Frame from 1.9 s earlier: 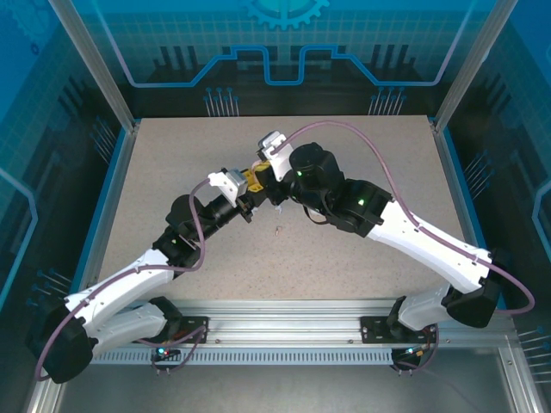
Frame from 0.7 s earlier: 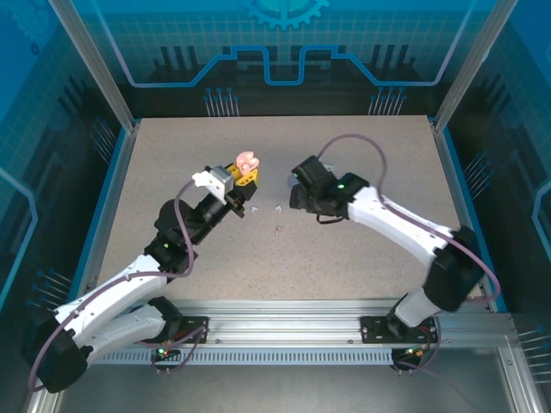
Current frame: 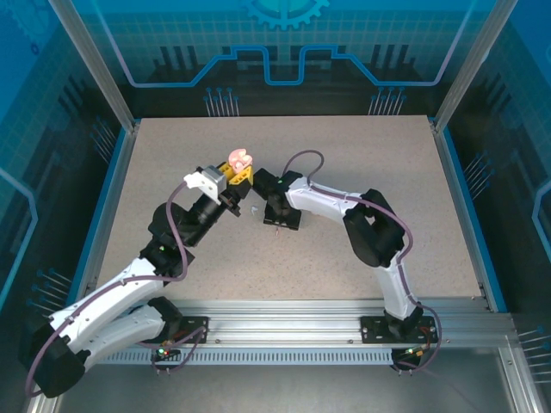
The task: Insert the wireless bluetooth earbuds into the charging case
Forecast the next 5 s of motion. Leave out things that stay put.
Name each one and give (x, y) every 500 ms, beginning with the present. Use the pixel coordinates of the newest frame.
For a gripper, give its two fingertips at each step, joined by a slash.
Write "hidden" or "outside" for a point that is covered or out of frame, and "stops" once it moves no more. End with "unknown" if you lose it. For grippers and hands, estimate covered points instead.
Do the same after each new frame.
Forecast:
round pink charging case: (240, 160) (238, 162) (238, 162) (238, 162) (241, 163) (251, 167) (257, 169) (257, 169) (258, 169) (258, 169) (263, 173)
pink earbud: (278, 230) (278, 230) (278, 230) (281, 227) (283, 213) hidden hidden hidden hidden hidden hidden
pink earbud: (238, 164) (237, 166) (236, 166) (236, 166) (240, 168) (250, 171) (256, 172) (256, 172) (256, 172) hidden hidden
robot's left gripper: (243, 162)/(249, 166) (241, 164)/(247, 168) (241, 164)/(247, 168) (241, 164)/(247, 168) (244, 166)/(249, 170) (255, 169)/(261, 174) (261, 172)/(266, 177) stops
robot's right gripper: (275, 222)/(290, 225) (274, 228)/(286, 230) (275, 228)/(283, 230) (280, 228)/(283, 229) (291, 194)/(295, 195) (302, 148)/(306, 149) (274, 156)/(278, 155) (264, 160)/(268, 160) (263, 162)/(266, 161) (259, 166)/(271, 163) (282, 134)/(302, 132)

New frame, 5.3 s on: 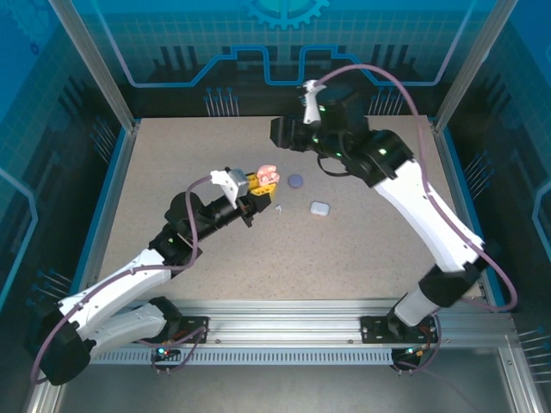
round pink charging case: (268, 176) (277, 181) hidden hidden hidden (275, 186) stops
pink earbud: (272, 176) (282, 181) hidden hidden hidden hidden hidden hidden hidden hidden hidden
white charging case: (319, 208) (319, 208) (319, 208) (319, 208) (319, 208) (319, 208) (319, 208) (319, 208) (318, 208) (313, 205) (309, 201)
robot's left gripper: (270, 179)/(274, 184) (279, 183)/(283, 189) (281, 180)/(285, 184) (275, 163)/(279, 163) (278, 179)/(282, 178) (268, 185)/(279, 181) (242, 158)/(264, 150) (220, 135)/(246, 129) (227, 146)/(248, 139) (258, 195)/(278, 191) (277, 208)/(291, 206)
robot's right gripper: (274, 127)/(292, 126) (268, 157)/(278, 156) (290, 163)/(302, 162) (329, 192)/(344, 195) (327, 204)/(342, 208) (319, 200)/(342, 206) (312, 200)/(335, 206) (308, 204)/(330, 209) (310, 205)/(325, 209) (311, 205)/(325, 212) (305, 193)/(316, 204)

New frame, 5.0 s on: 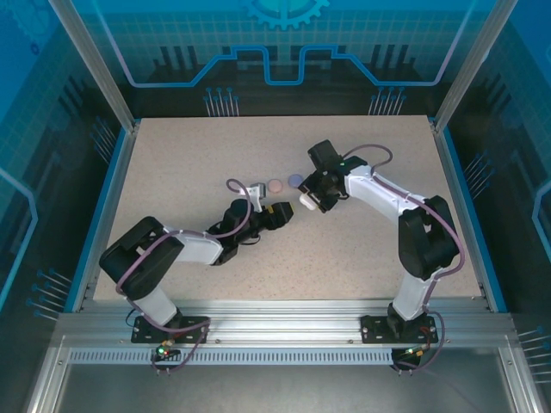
white charging case: (308, 200) (305, 202) (303, 202) (300, 200) (298, 200) (297, 199) (296, 199) (295, 198) (294, 195) (292, 197) (290, 199)
robot's left gripper: (277, 207)/(291, 205) (286, 199)/(298, 197) (282, 206)/(293, 203) (282, 205)/(293, 202) (289, 204)/(299, 201) (293, 203)/(299, 201) (293, 202)/(299, 201) (295, 201)/(299, 200) (296, 199)/(299, 198) (290, 197)/(293, 197) (288, 204)/(290, 204)
robot's right gripper: (305, 193)/(316, 204) (299, 194)/(310, 206) (298, 193)/(308, 205) (296, 192)/(307, 205) (294, 192)/(304, 204) (293, 191)/(303, 203) (292, 191)/(303, 203) (292, 190)/(302, 203) (292, 187)/(304, 202) (323, 175)/(339, 192) (305, 197)/(320, 199)

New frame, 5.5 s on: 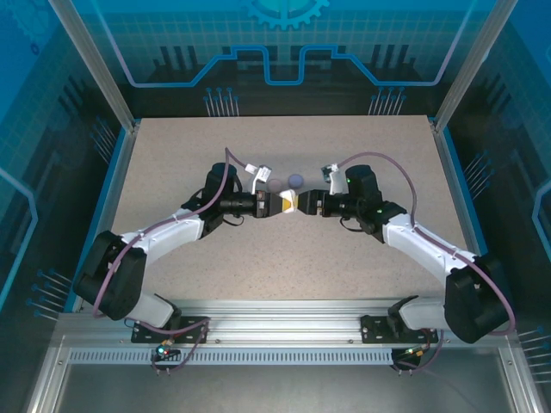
white charging case: (288, 201) (289, 198) (289, 197) (289, 196) (291, 188) (303, 180) (306, 182) (302, 188) (302, 188) (299, 184) (261, 158)
robot's left gripper: (287, 204)/(289, 205) (287, 201)/(289, 201) (287, 200)/(289, 201) (288, 199)/(290, 200) (285, 196)/(292, 199) (280, 170)/(293, 180) (291, 179)/(299, 185) (297, 190)/(300, 193) (301, 195)/(303, 196) (300, 192)/(301, 193) (266, 163)/(269, 166)
robot's right gripper: (296, 200)/(309, 201) (309, 202)/(319, 204) (301, 201)/(307, 201) (295, 199)/(298, 200) (296, 195)/(296, 195) (318, 173)/(318, 173) (317, 185)/(317, 185) (310, 190)/(310, 190) (310, 188)/(310, 188) (310, 184)/(319, 179) (301, 190)/(314, 189)

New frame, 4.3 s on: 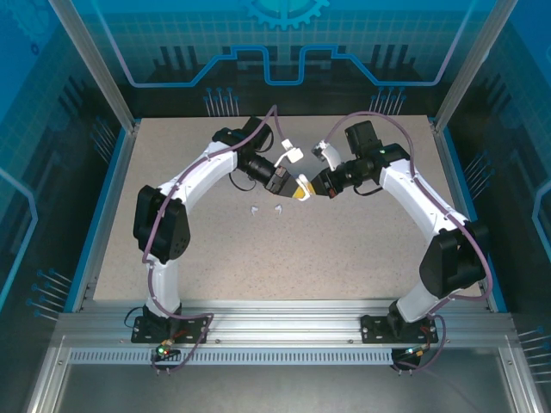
white charging case: (302, 188) (279, 170) (235, 140) (212, 133) (210, 139) (211, 141) (211, 141) (220, 144) (241, 150) (250, 153) (253, 155)
white earbud: (254, 209) (254, 209) (254, 209) (254, 209) (254, 209) (254, 209) (255, 206) (269, 203) (297, 206) (314, 217) (323, 236)
robot's left gripper: (301, 195)/(302, 196) (278, 178)/(280, 179) (239, 145)/(244, 147) (218, 138)/(223, 139) (216, 144)/(221, 145) (216, 146)/(221, 147) (216, 147)/(221, 147) (225, 145)/(230, 147) (250, 156)/(254, 158) (256, 160)/(261, 162) (257, 160)/(262, 163)
robot's right gripper: (310, 188)/(311, 188) (319, 174)/(331, 171) (270, 204)/(286, 204) (253, 209)/(268, 211) (251, 208)/(264, 210) (255, 209)/(263, 210) (257, 208)/(261, 209) (270, 182)/(273, 183) (301, 174)/(305, 175) (325, 222)/(328, 223) (324, 234)/(329, 235)

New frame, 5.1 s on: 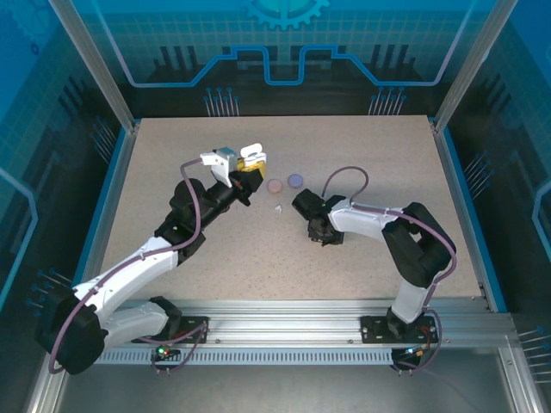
white charging case: (253, 155) (255, 157) (256, 158) (256, 159) (256, 159) (256, 159) (256, 159) (256, 160) (261, 160) (273, 162) (286, 154)
white earbud: (325, 239) (325, 239) (325, 239) (325, 239) (325, 239) (325, 239) (325, 240) (326, 238) (328, 235) hidden (294, 144)
robot's left gripper: (257, 160)/(262, 163) (259, 162)/(264, 165) (259, 164)/(264, 167) (259, 164)/(264, 167) (260, 165)/(264, 167) (260, 165)/(264, 167) (260, 165)/(264, 167) (260, 165)/(265, 168) (262, 164)/(267, 167) (275, 167)/(280, 171) (293, 160)/(298, 165)
robot's right gripper: (322, 235)/(331, 236) (320, 226)/(336, 231) (313, 231)/(329, 232) (316, 235)/(330, 233) (318, 236)/(331, 233) (319, 236)/(329, 234) (320, 237)/(329, 235) (322, 238)/(328, 236) (322, 210)/(327, 210) (317, 153)/(323, 153) (302, 132)/(307, 132)

